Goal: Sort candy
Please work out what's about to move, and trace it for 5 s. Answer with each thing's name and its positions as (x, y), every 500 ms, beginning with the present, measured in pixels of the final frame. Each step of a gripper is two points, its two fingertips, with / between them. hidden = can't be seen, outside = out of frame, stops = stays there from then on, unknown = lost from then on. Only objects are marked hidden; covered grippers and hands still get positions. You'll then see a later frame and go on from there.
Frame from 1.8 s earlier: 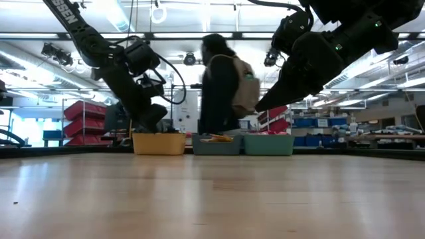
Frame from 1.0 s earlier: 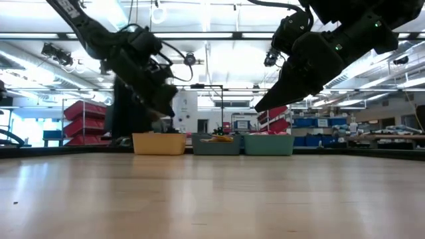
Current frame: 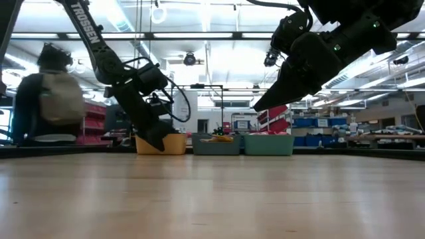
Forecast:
robot's left gripper: (162, 150)/(162, 150) (156, 133)/(156, 133) (124, 135)/(124, 135) (128, 139)/(128, 139) (125, 138)/(125, 138) (127, 137)/(127, 137) (128, 137)/(128, 137) (132, 136)/(132, 136) (135, 135)/(135, 135) (137, 136)/(137, 136) (141, 135)/(141, 135)

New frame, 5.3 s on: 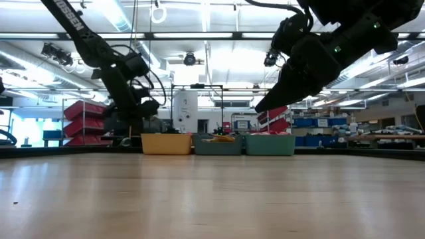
robot's left gripper: (142, 132)/(142, 132) (168, 90)/(168, 90) (167, 66)/(167, 66) (161, 66)/(161, 66) (161, 61)/(161, 61) (156, 49)/(156, 49) (134, 54)/(134, 54) (119, 57)/(119, 57) (118, 77)/(118, 77) (118, 79)/(118, 79) (119, 74)/(119, 74)
robot's right gripper: (257, 110)/(257, 110) (245, 97)/(245, 97) (248, 89)/(248, 89) (288, 79)/(288, 79) (309, 75)/(309, 75) (324, 75)/(324, 75) (324, 75)/(324, 75) (324, 75)/(324, 75) (323, 78)/(323, 78) (322, 81)/(322, 81) (322, 81)/(322, 81)

